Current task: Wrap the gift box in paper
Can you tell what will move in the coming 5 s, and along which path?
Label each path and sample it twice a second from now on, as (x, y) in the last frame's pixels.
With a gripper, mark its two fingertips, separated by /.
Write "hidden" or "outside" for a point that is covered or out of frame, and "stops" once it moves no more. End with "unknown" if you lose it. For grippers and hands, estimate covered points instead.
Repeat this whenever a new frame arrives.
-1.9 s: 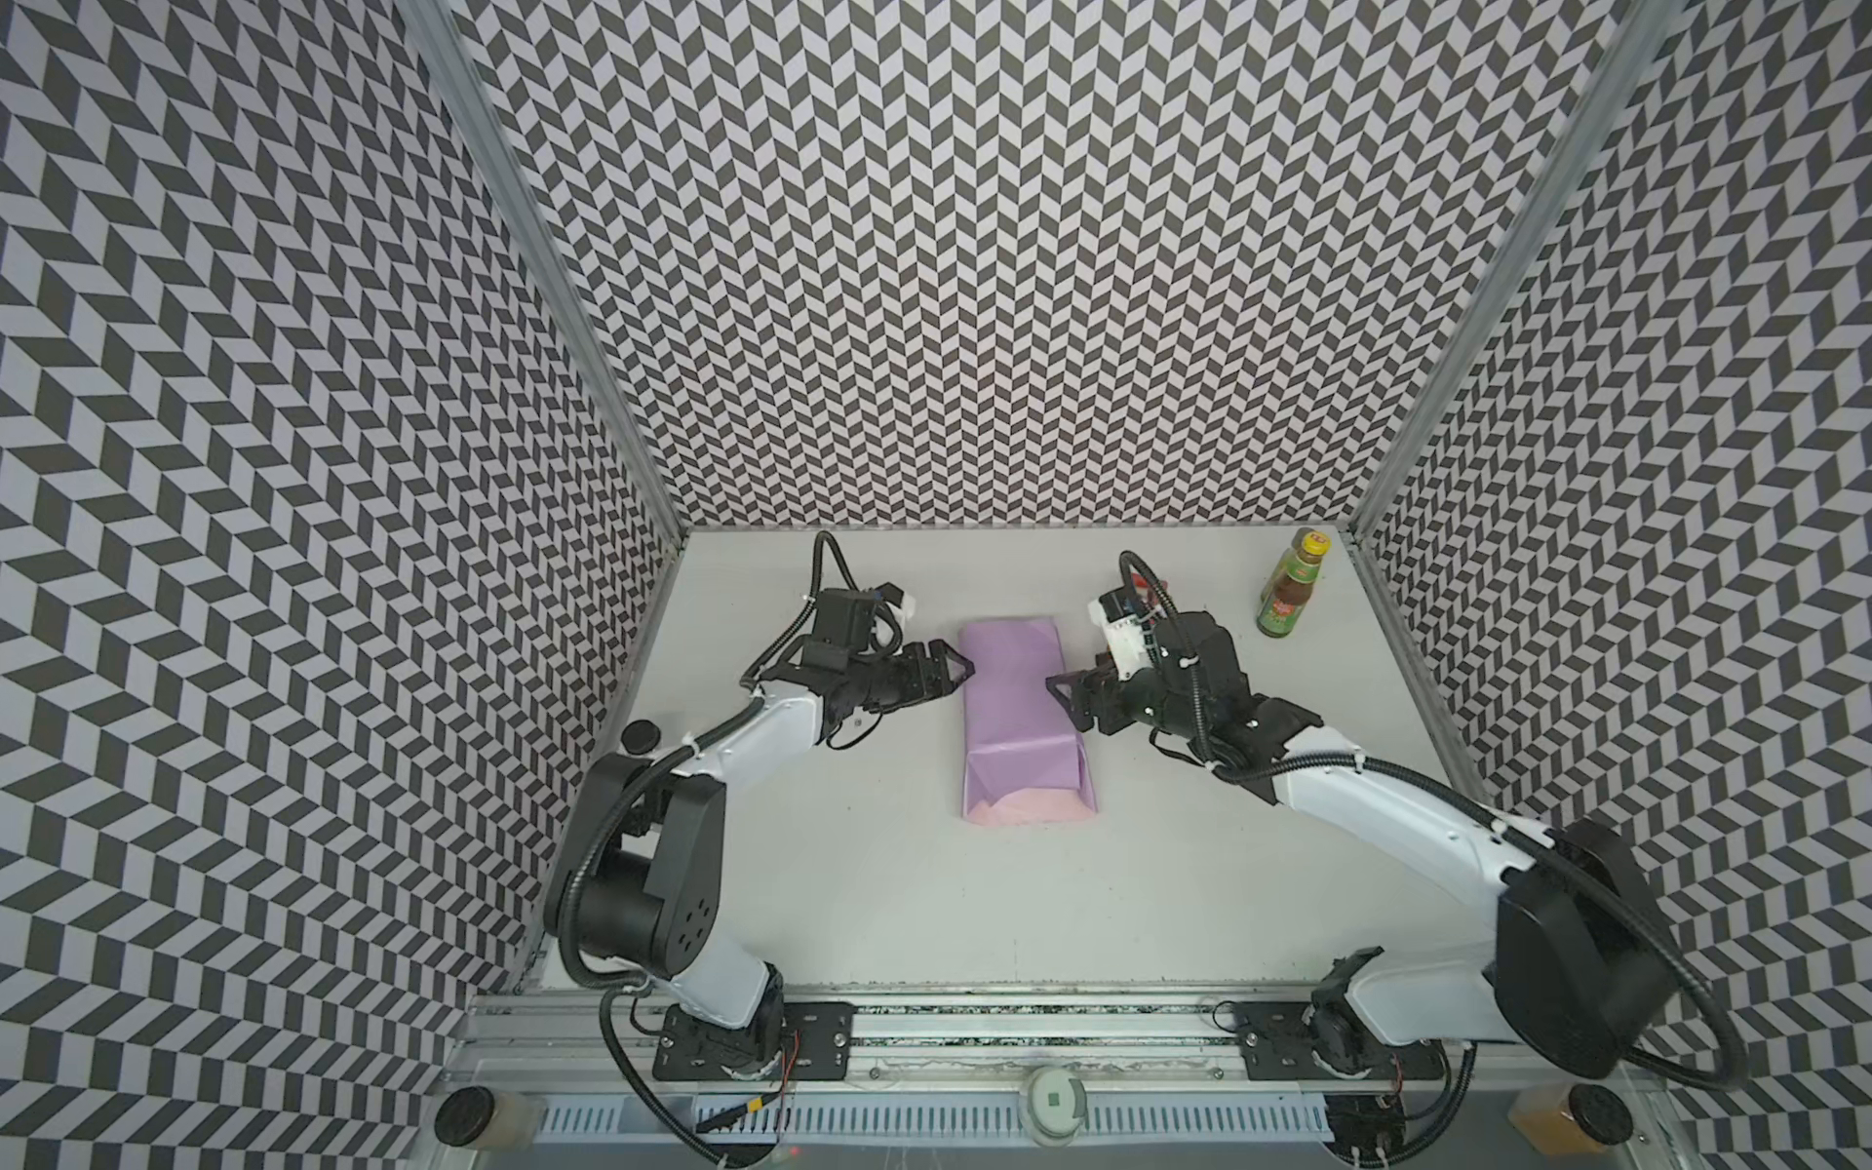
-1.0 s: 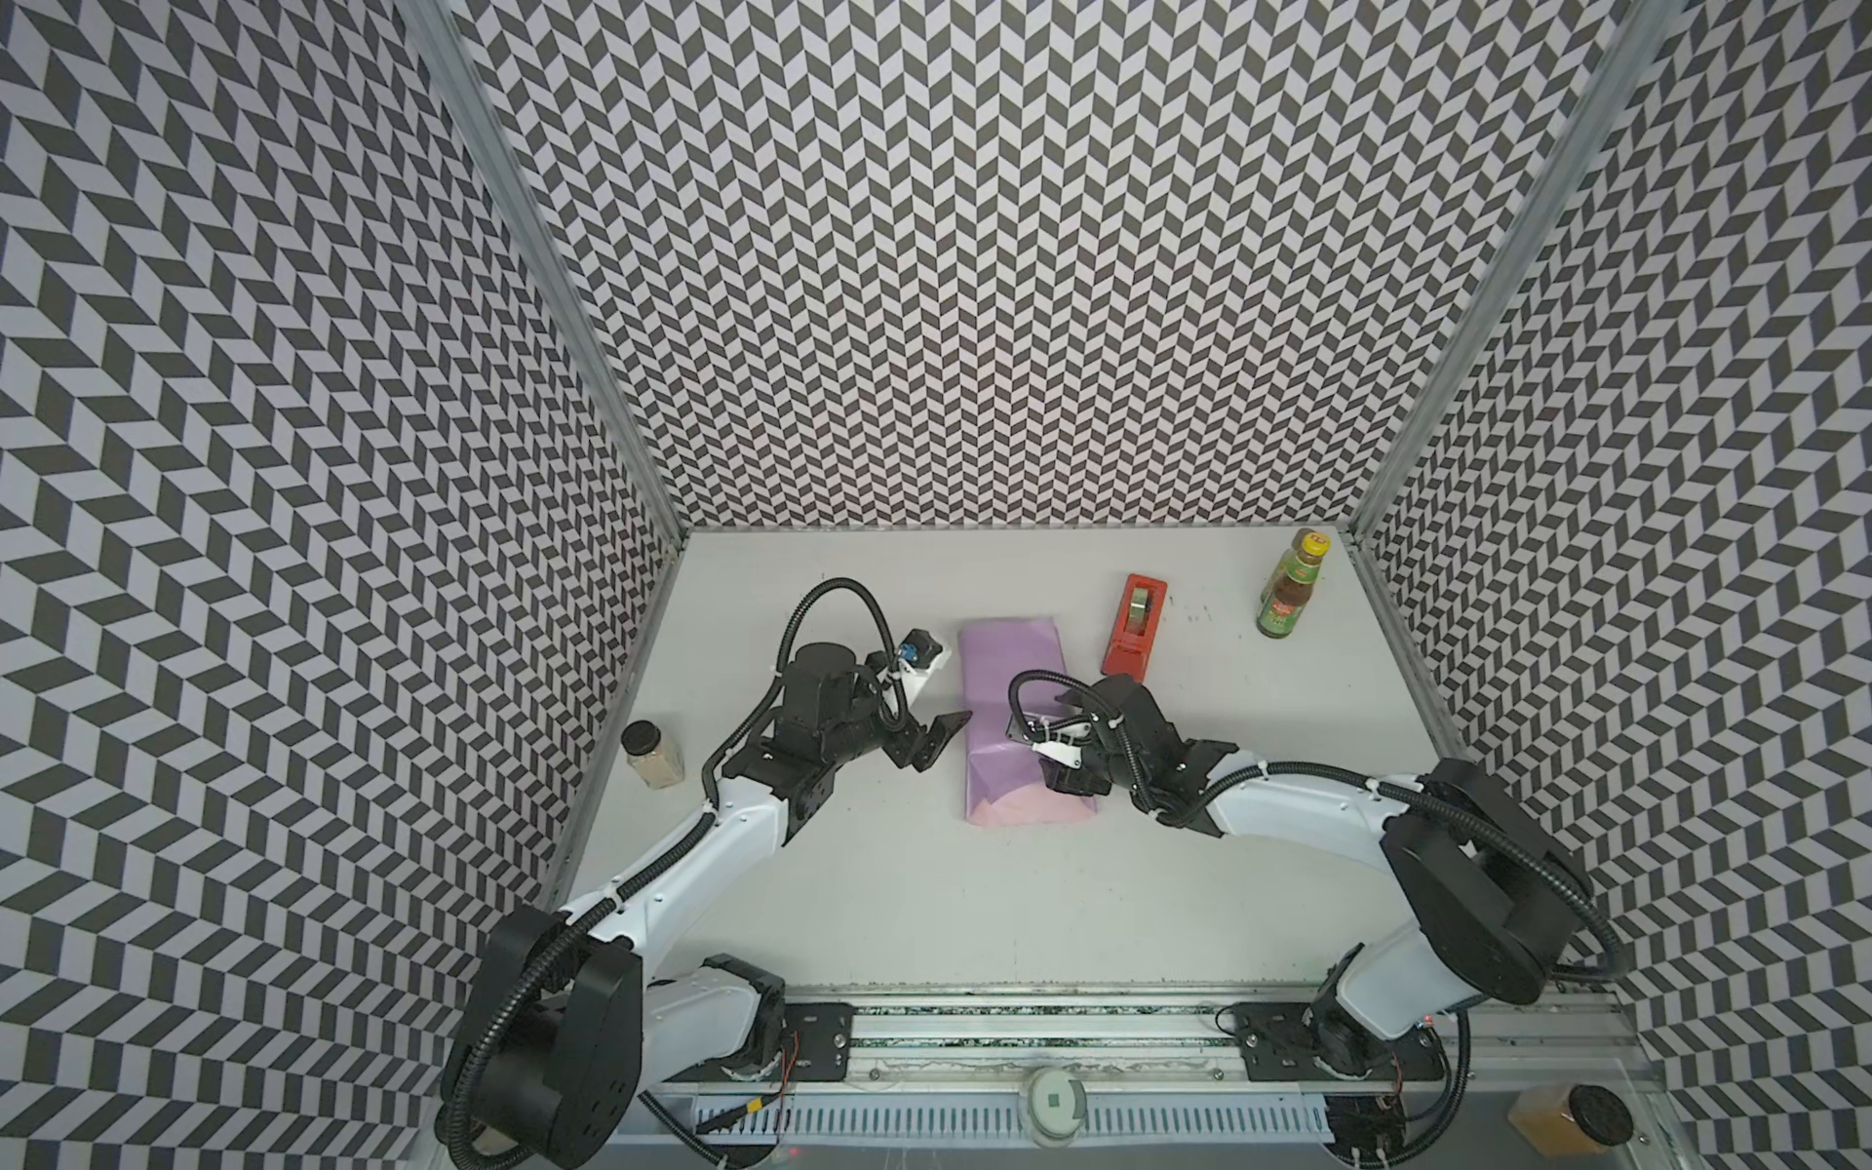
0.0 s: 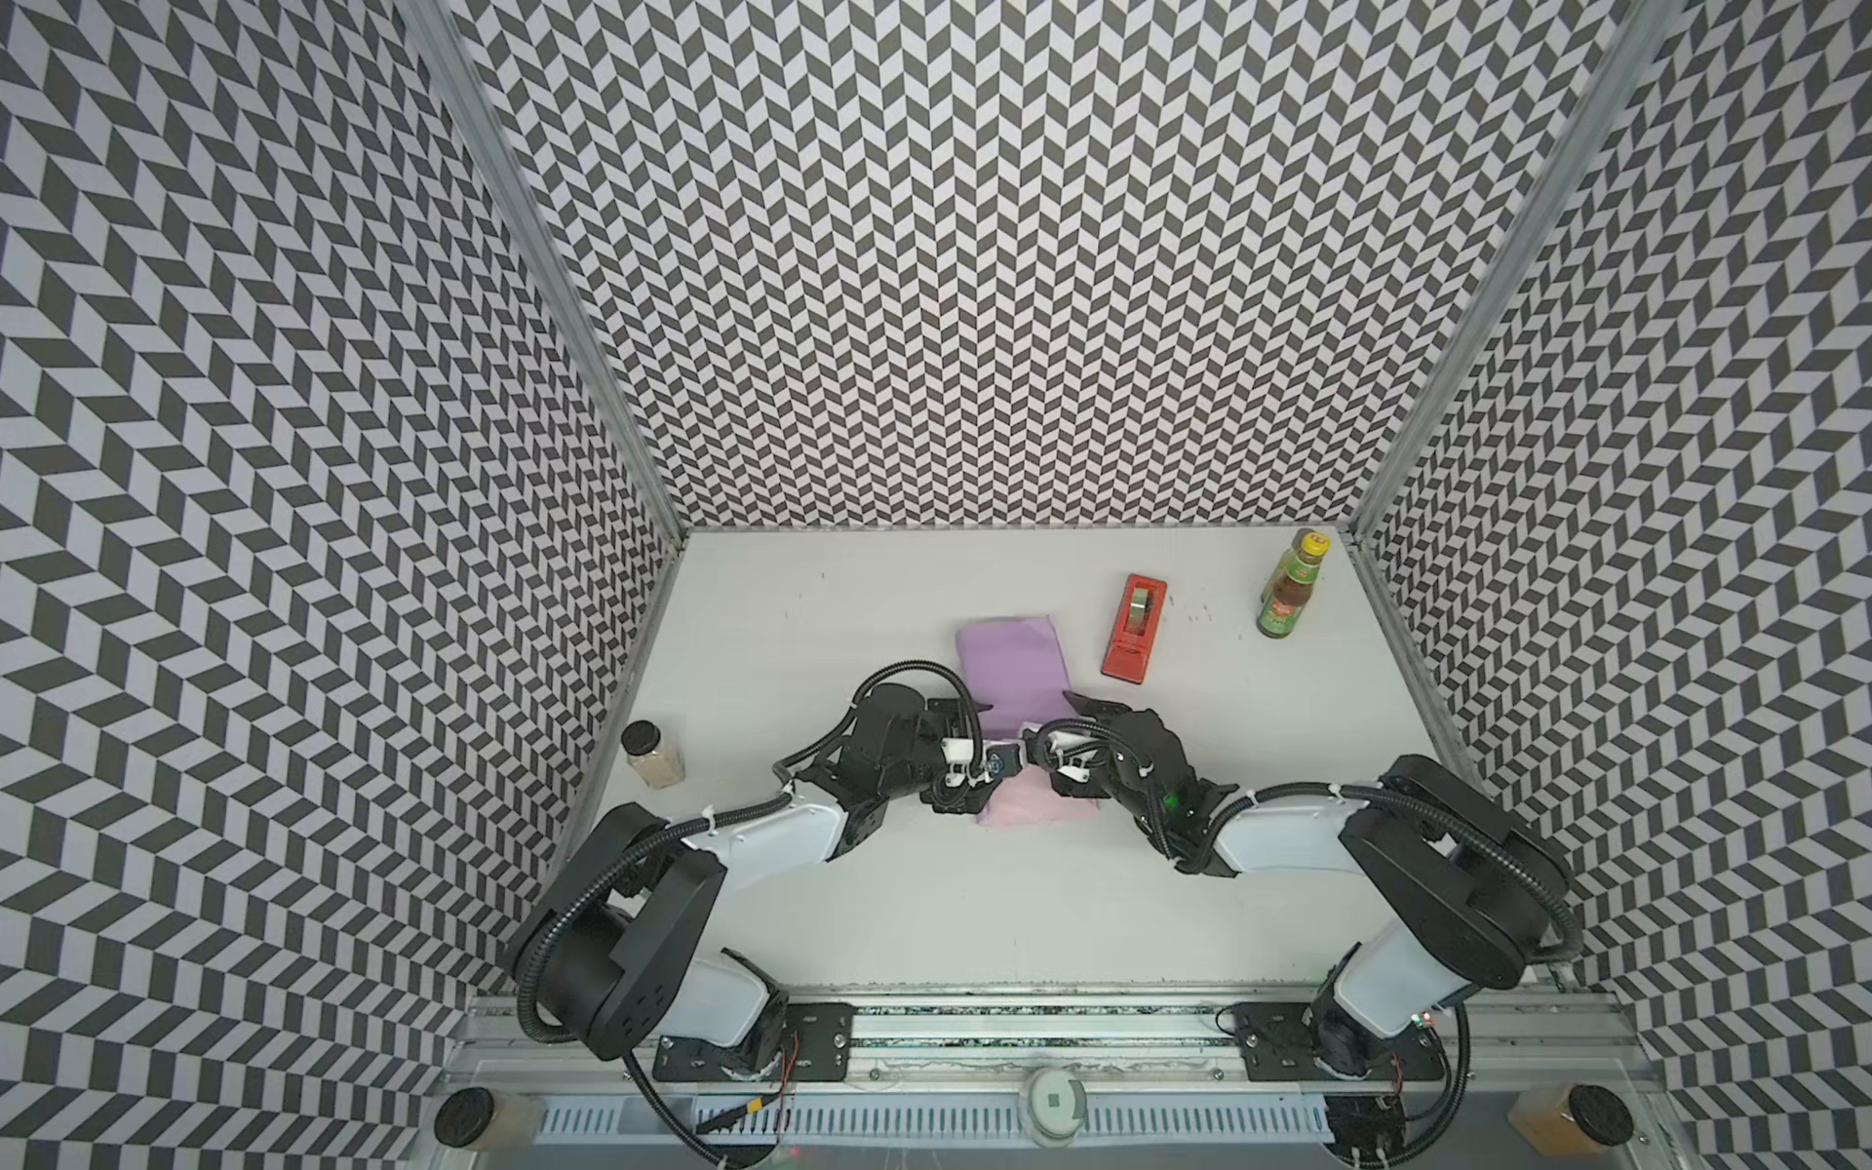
robot's left gripper: (989, 708)/(998, 777) (1011, 703)/(1018, 764) stops
robot's right gripper: (1046, 749)/(1065, 696) (1064, 771)/(1082, 718) (1081, 785)/(1106, 731) (1067, 735)/(1112, 688) (1099, 710)/(1150, 687) (1092, 753)/(1133, 740) (1072, 765)/(1104, 755) (1065, 767)/(1096, 756) (1091, 760)/(1118, 753) (1070, 768)/(1104, 760) (1063, 754)/(1090, 748)

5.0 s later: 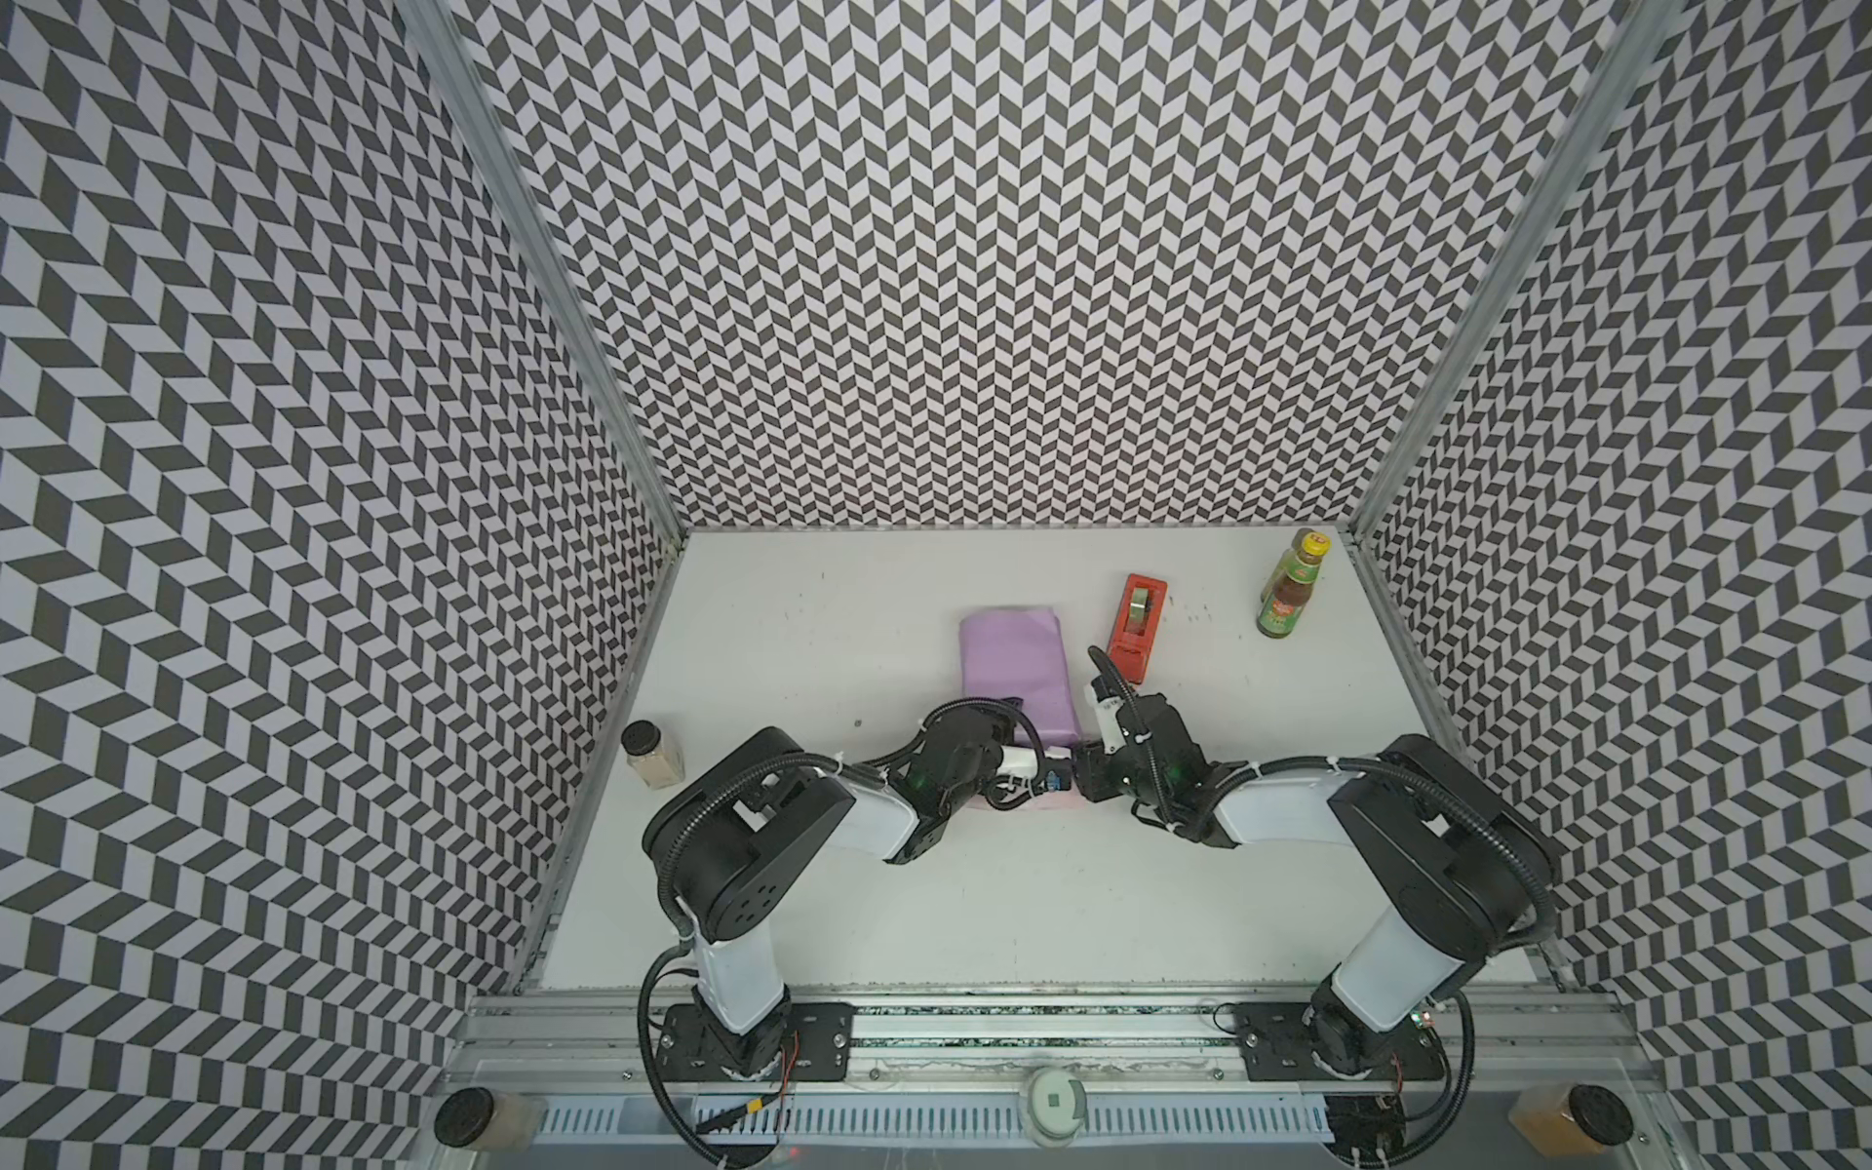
robot's left gripper: (1016, 706)/(1016, 750) (1016, 706)/(1016, 751) (1016, 706)/(1016, 750) (1015, 705)/(1016, 750) (1017, 705)/(1018, 749) (1017, 704)/(1019, 750) (1016, 705)/(1022, 765) (981, 698)/(1013, 768) (917, 737)/(964, 752) (938, 782)/(978, 785) (966, 767)/(991, 768)
robot's right gripper: (1063, 754)/(1090, 748) (1067, 750)/(1079, 747) (1066, 756)/(1083, 752) (1079, 771)/(1085, 770) (1073, 776)/(1086, 773) (1075, 772)/(1101, 766) (1097, 714)/(1143, 700) (1055, 719)/(1092, 672) (1015, 740)/(1030, 685) (1029, 744)/(1040, 700) (1030, 741)/(1041, 699)

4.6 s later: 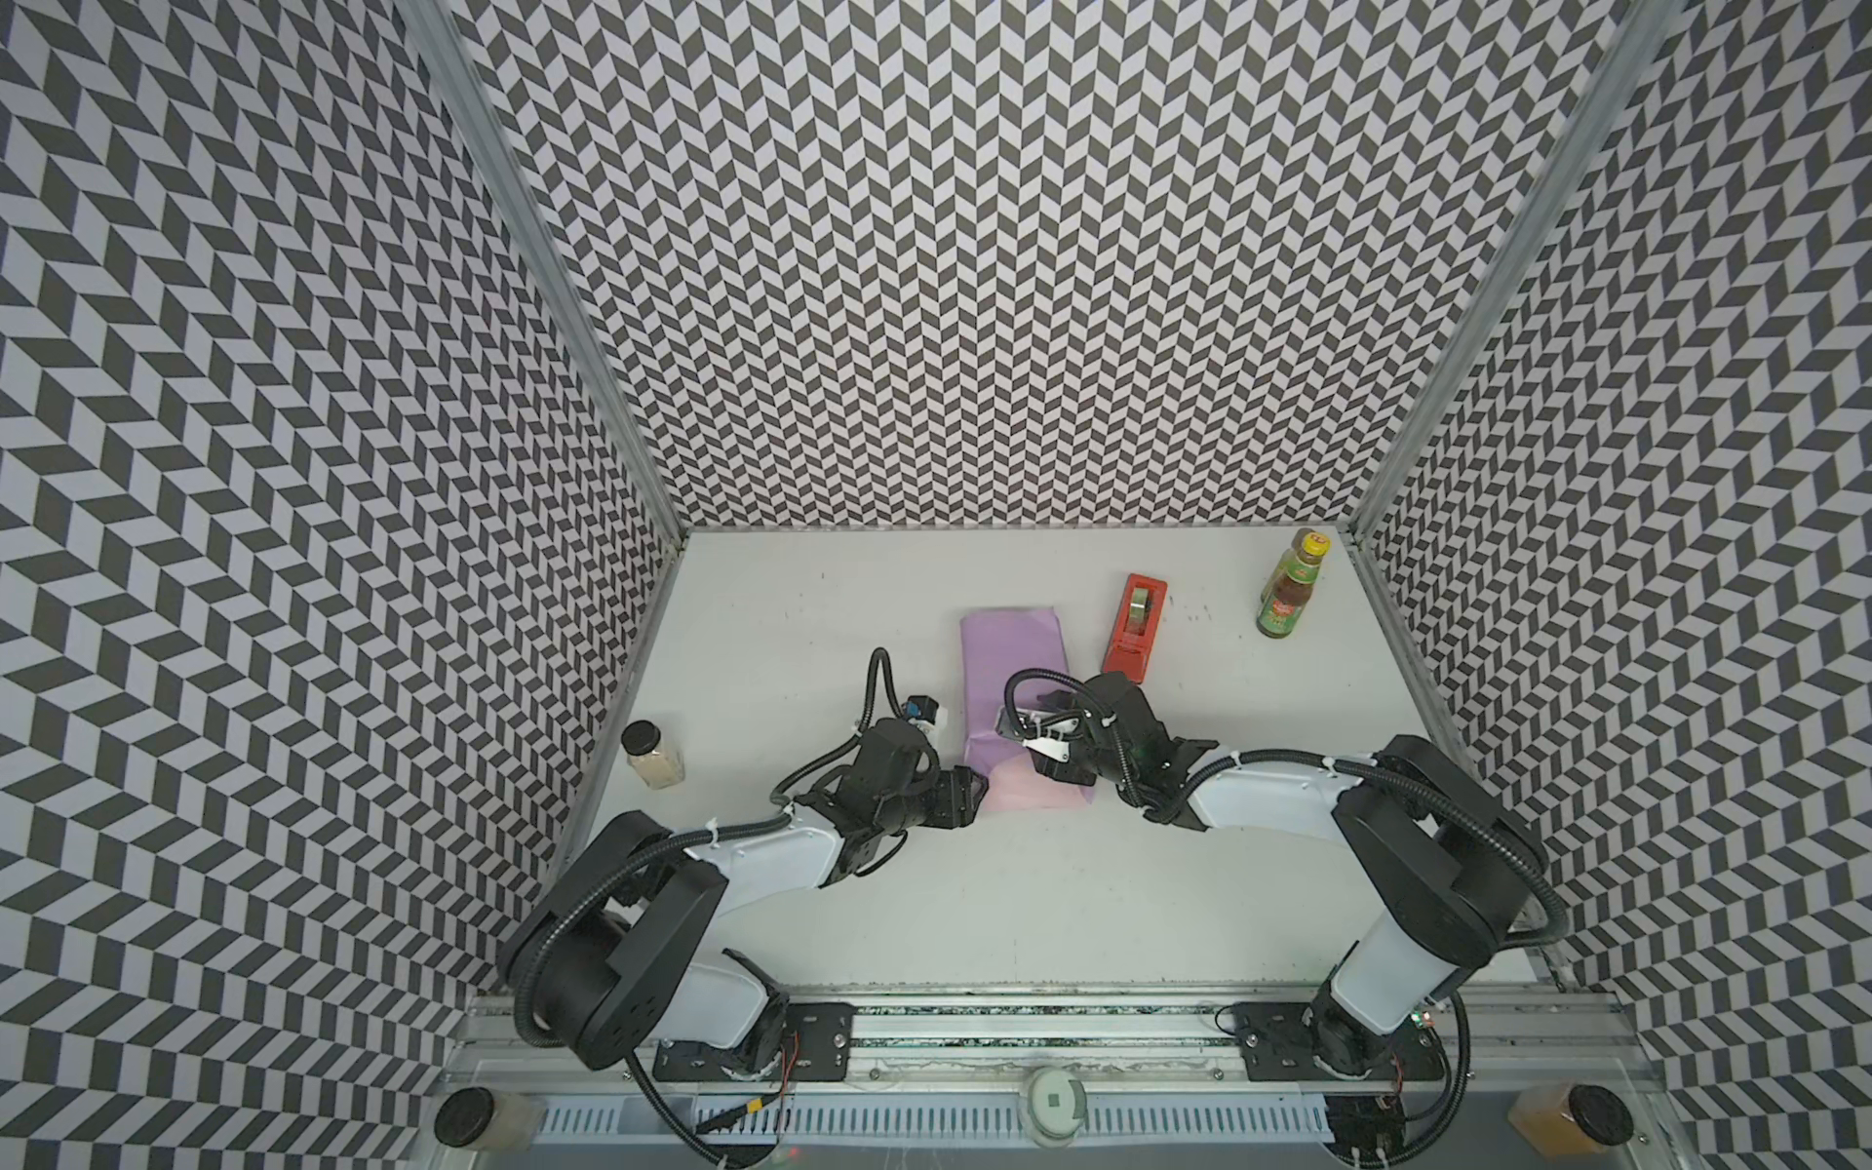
robot's left gripper: (946, 781)/(987, 784) (970, 765)/(989, 765) (975, 762)/(992, 763) (974, 774)/(987, 774) (980, 782)/(989, 783) (985, 788)/(991, 788) (985, 787)/(994, 787) (932, 729)/(978, 732) (951, 663)/(993, 716) (1018, 683)/(1029, 745) (1023, 701)/(1027, 753)
robot's right gripper: (1030, 743)/(1041, 700) (1030, 741)/(1041, 699) (1030, 740)/(1042, 698) (1031, 740)/(1042, 698) (1031, 739)/(1043, 698) (1031, 738)/(1043, 697) (1031, 738)/(1042, 697) (1029, 740)/(1043, 695) (1040, 735)/(1070, 684) (1107, 731)/(1155, 716) (1119, 757)/(1156, 755)

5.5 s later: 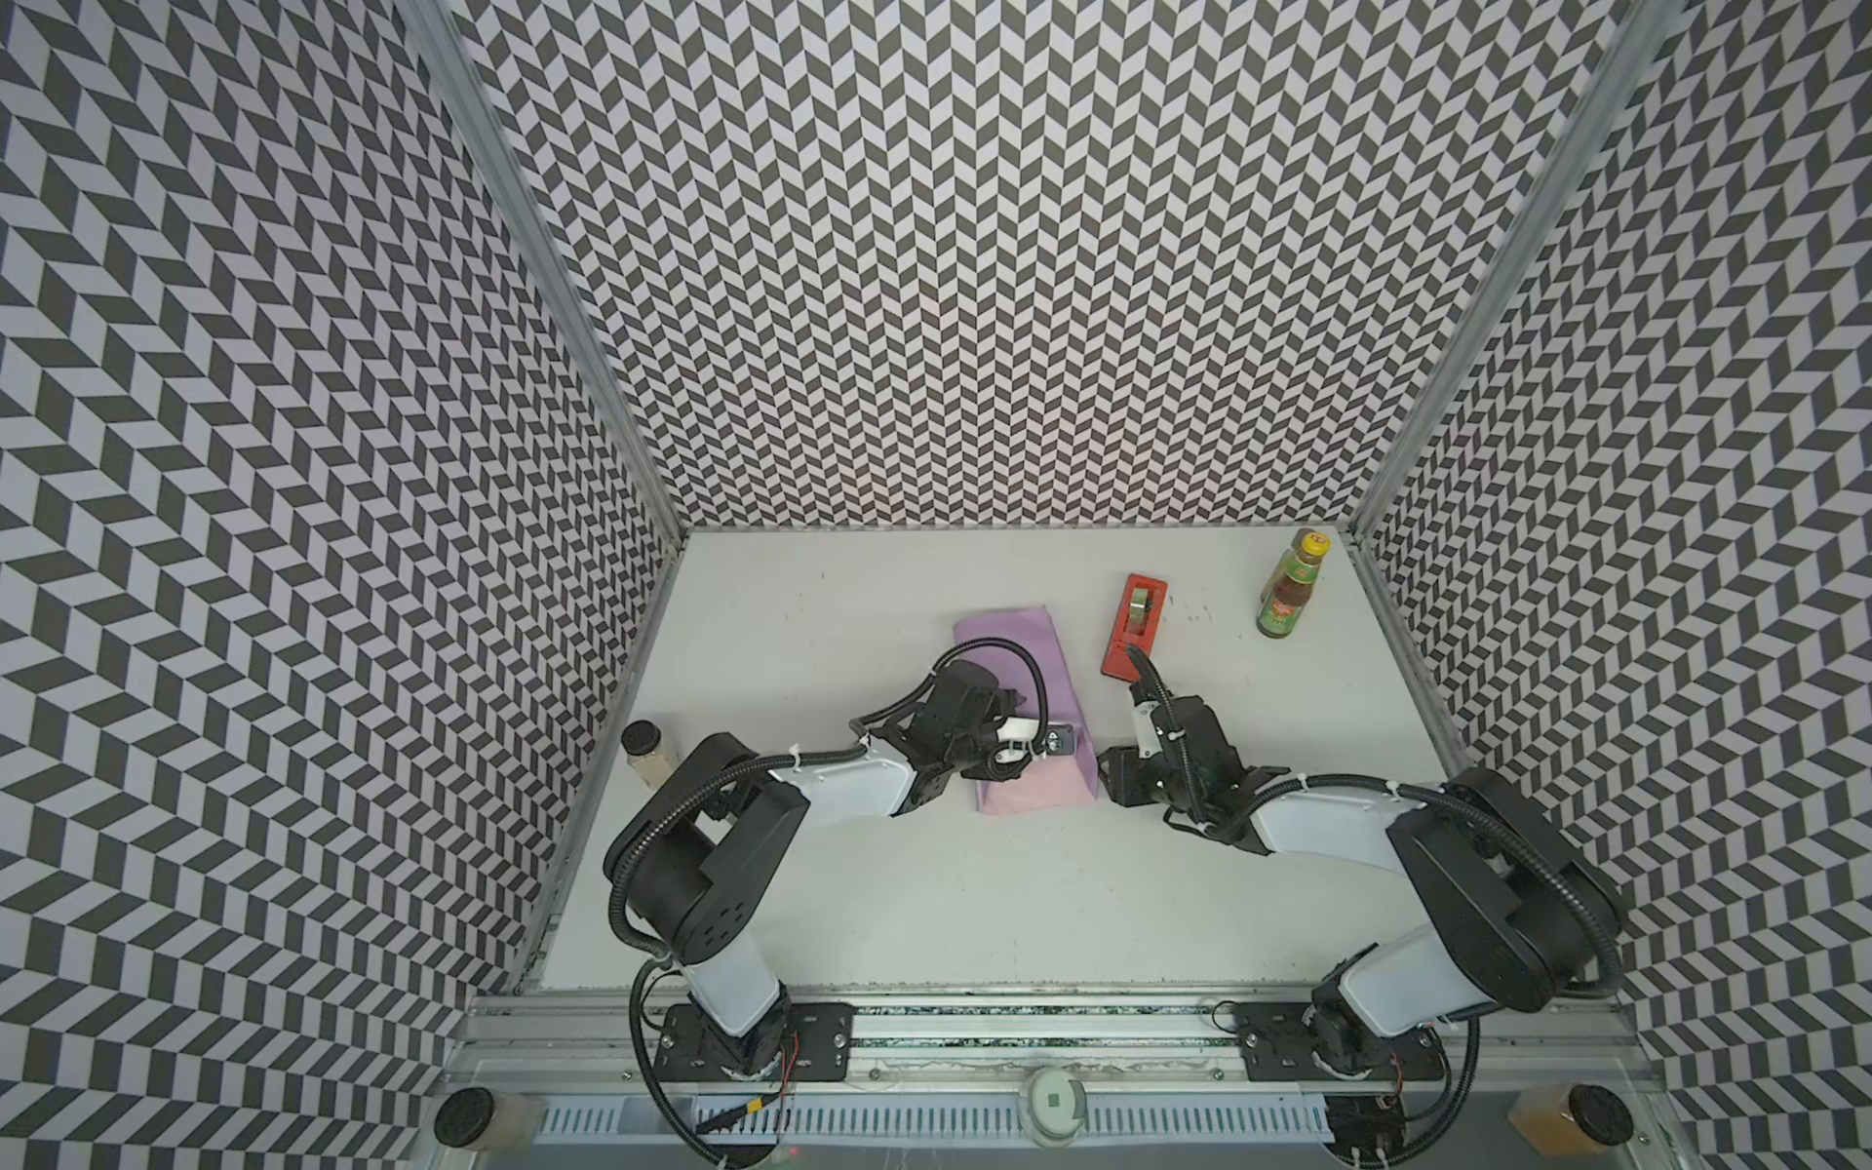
robot's right gripper: (1095, 763)/(1125, 760) (1075, 764)/(1102, 759) (1078, 760)/(1100, 756) (1093, 765)/(1110, 762) (1068, 766)/(1081, 764) (1060, 770)/(1070, 768) (1055, 770)/(1070, 768) (1058, 789)/(1086, 787) (1043, 787)/(1064, 786) (1054, 775)/(1077, 777) (1048, 761)/(1068, 765)

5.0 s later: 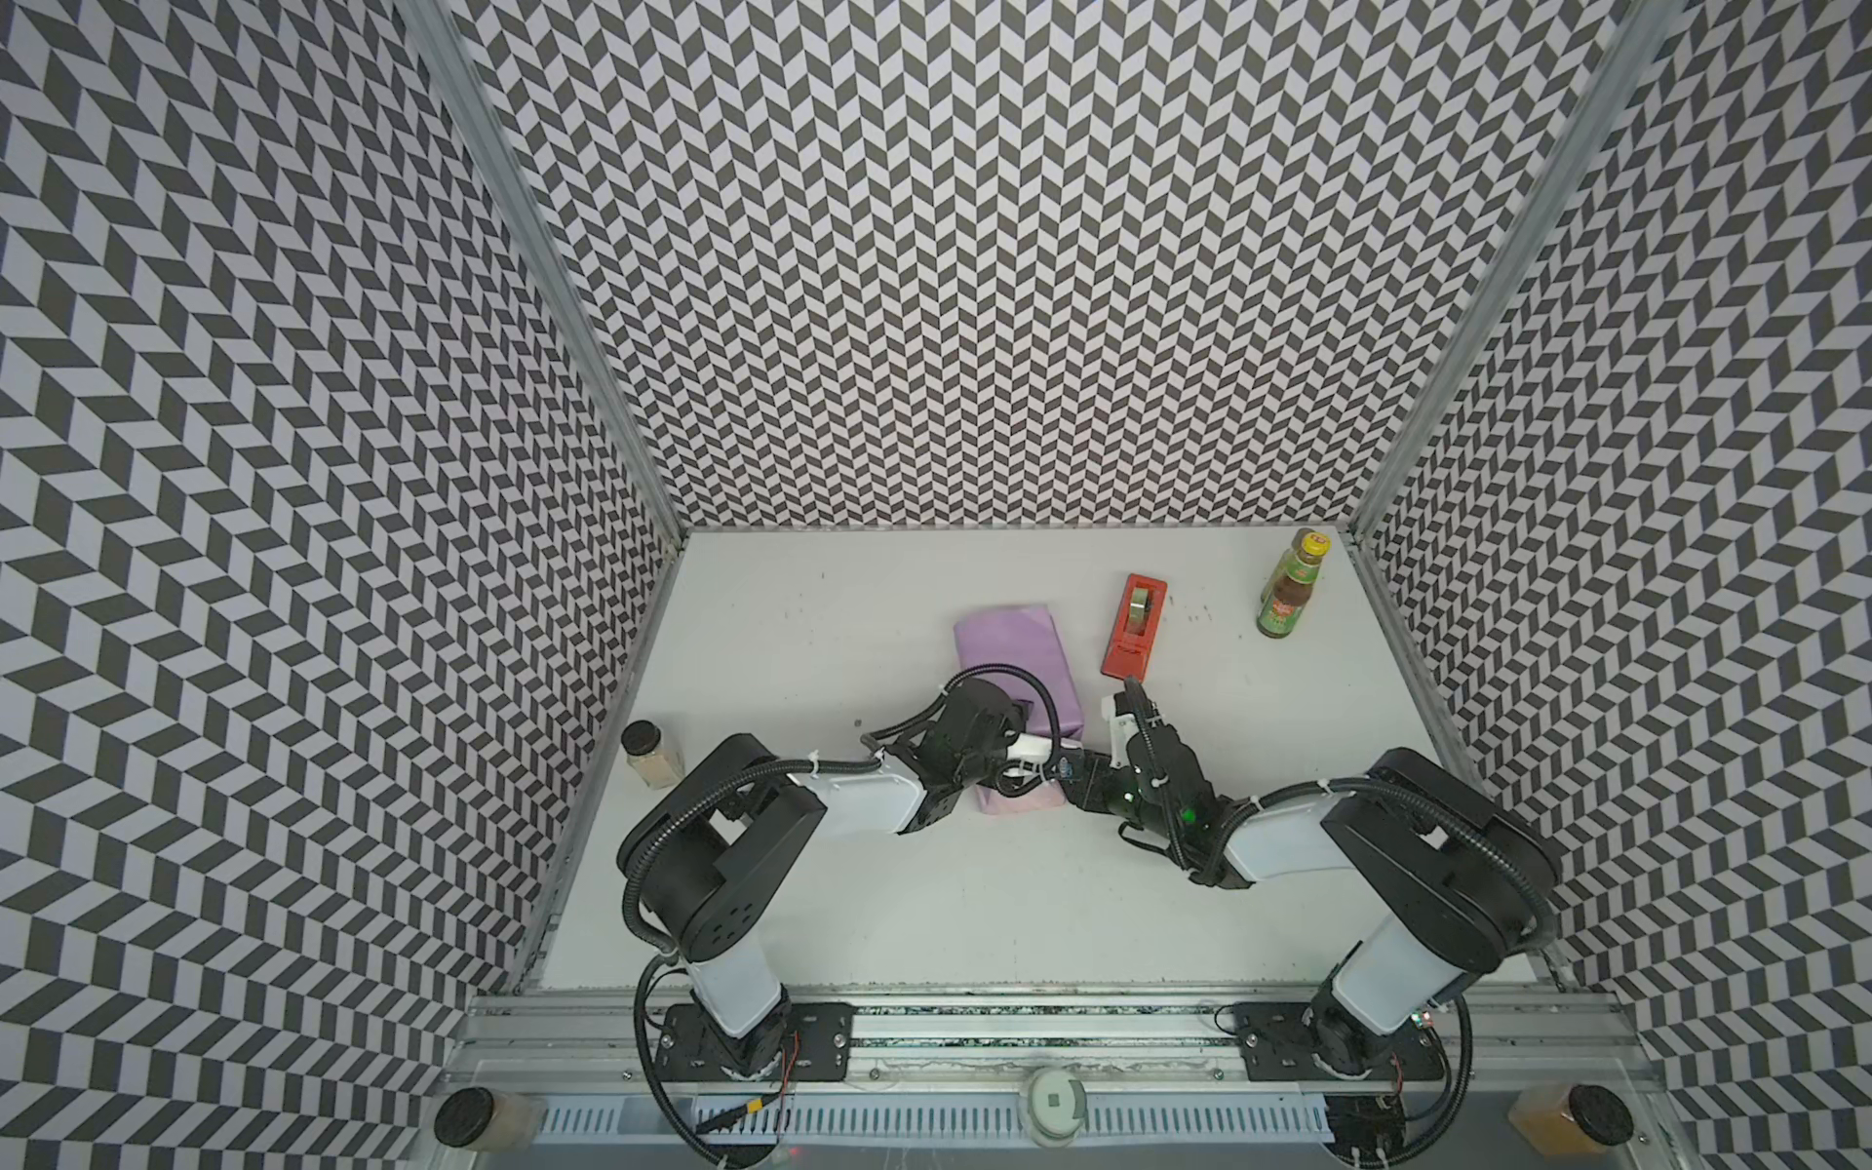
robot's left gripper: (1030, 706)/(1027, 749) (1030, 706)/(1028, 748) (1031, 706)/(1029, 748) (1031, 706)/(1030, 748) (1031, 706)/(1029, 747) (1033, 706)/(1031, 748) (1036, 705)/(1034, 753) (1053, 700)/(1055, 762) (967, 672)/(987, 741) (937, 694)/(942, 761) (953, 711)/(946, 773)
robot's right gripper: (1048, 761)/(1068, 765) (1045, 760)/(1064, 765) (1043, 758)/(1059, 762) (1038, 756)/(1051, 760) (1031, 758)/(1048, 760) (1055, 772)/(1079, 769) (1115, 718)/(1150, 716) (1127, 691)/(1170, 686) (1067, 692)/(1110, 638) (1074, 733)/(1087, 659) (1069, 746)/(1070, 676)

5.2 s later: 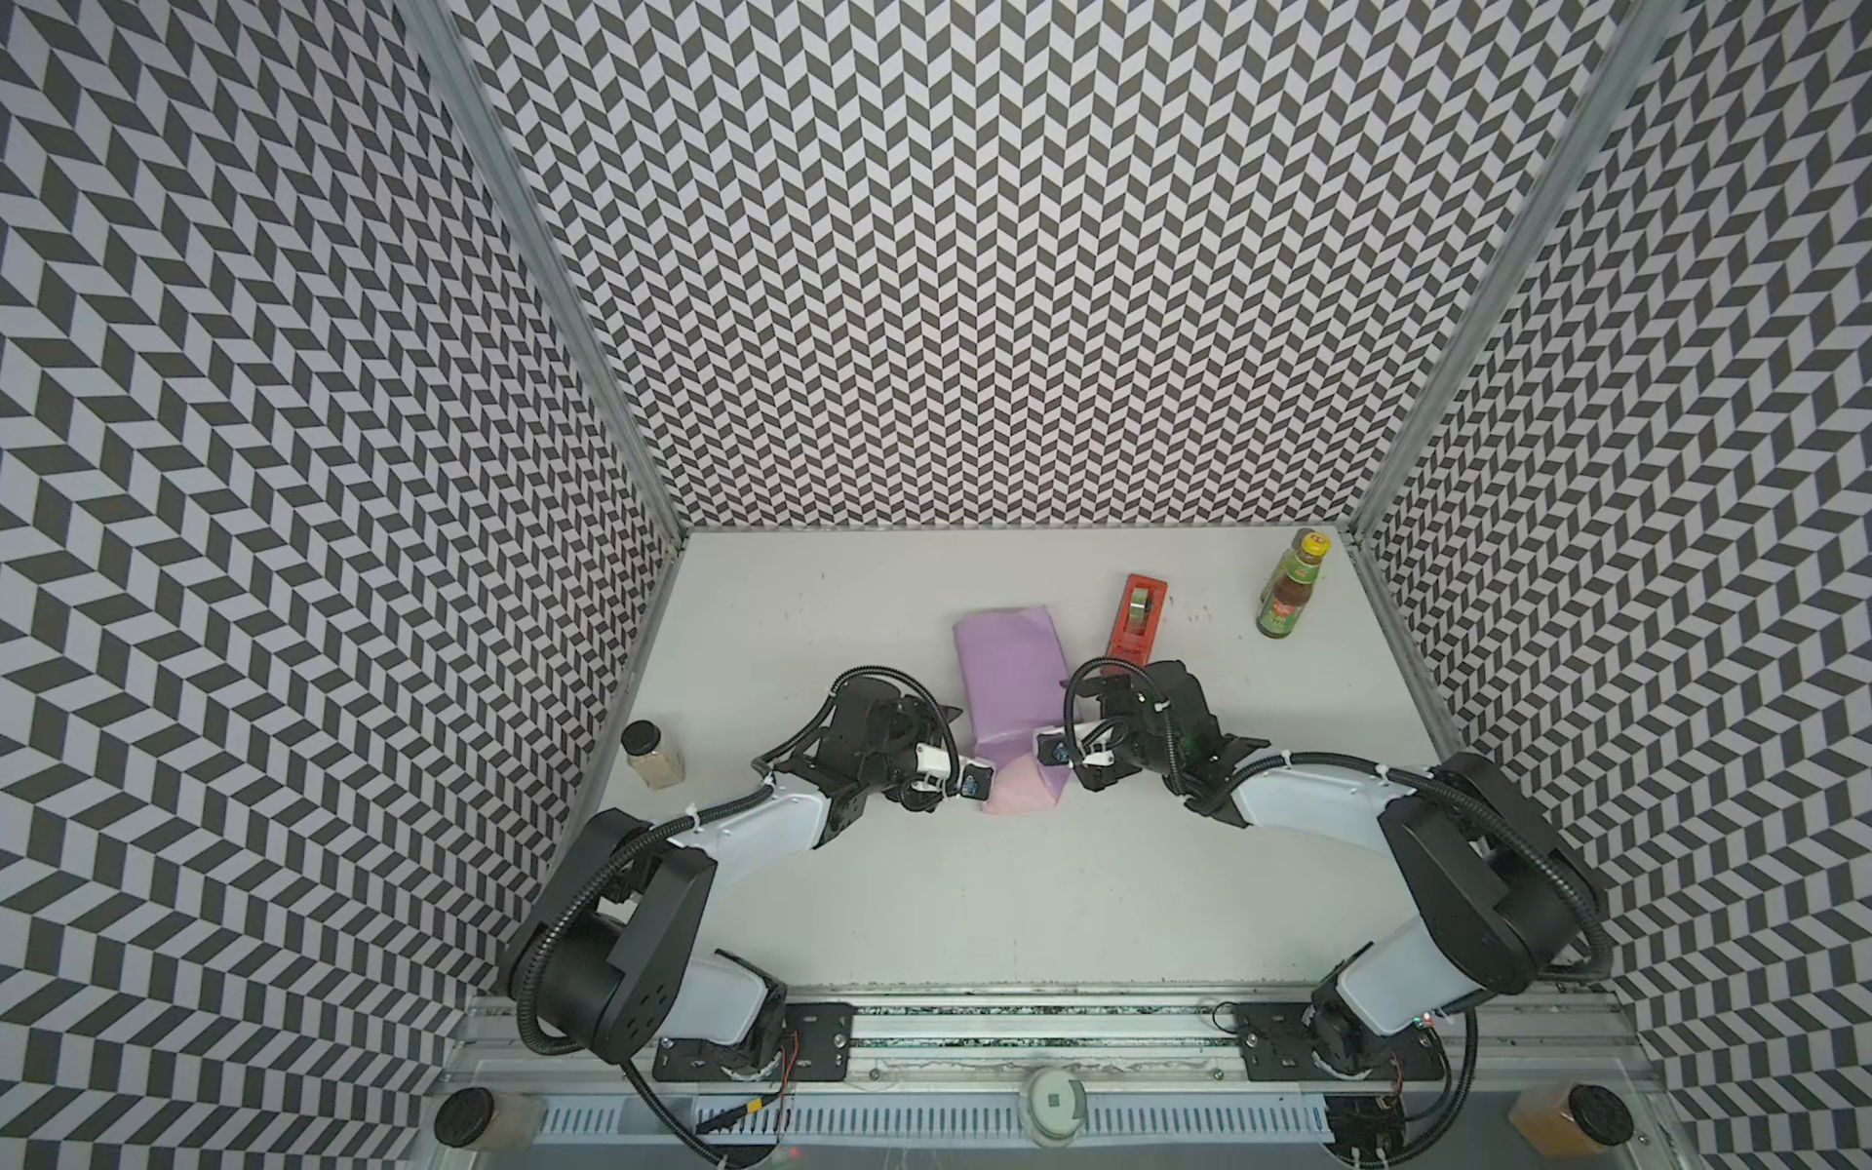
robot's left gripper: (958, 711)/(950, 773) (968, 711)/(957, 771) (975, 709)/(962, 771) (992, 711)/(974, 773) (1000, 702)/(987, 765) (1003, 697)/(995, 759) (1002, 686)/(998, 748) (1004, 681)/(1001, 742) (1002, 683)/(1000, 745) (1002, 681)/(1002, 742) (1017, 685)/(1015, 747)

